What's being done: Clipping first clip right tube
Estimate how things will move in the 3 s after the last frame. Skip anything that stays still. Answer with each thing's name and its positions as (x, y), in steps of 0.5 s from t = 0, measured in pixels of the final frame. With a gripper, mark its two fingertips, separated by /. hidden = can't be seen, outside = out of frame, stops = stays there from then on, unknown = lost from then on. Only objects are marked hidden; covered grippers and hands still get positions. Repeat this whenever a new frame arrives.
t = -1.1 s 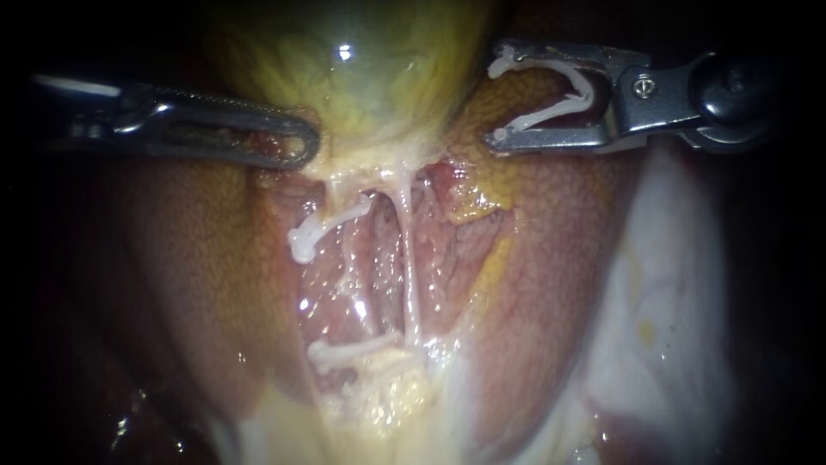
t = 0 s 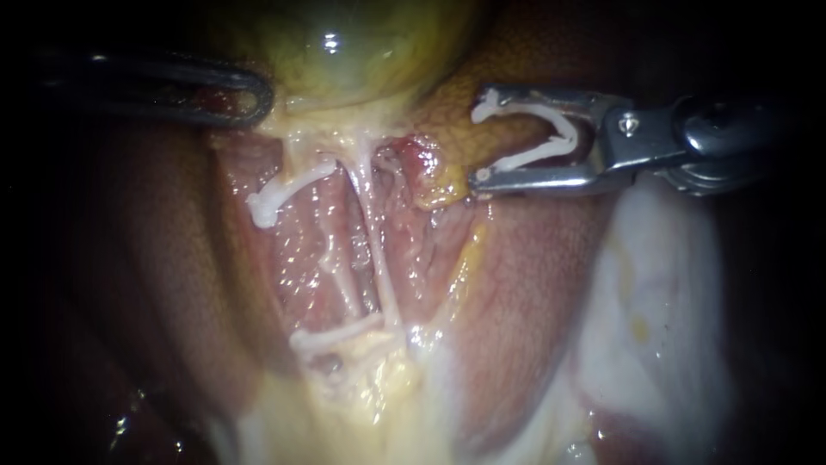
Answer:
white surgical clip: (528, 132) (483, 211) (450, 263) (425, 296) (405, 326) (391, 339) (381, 336)
right gripper: (481, 94)/(472, 183) (439, 176)/(433, 256) (404, 231)/(404, 305) (375, 267)/(383, 338) (352, 301)/(368, 369) (336, 327)/(351, 376) (324, 340)/(330, 360)

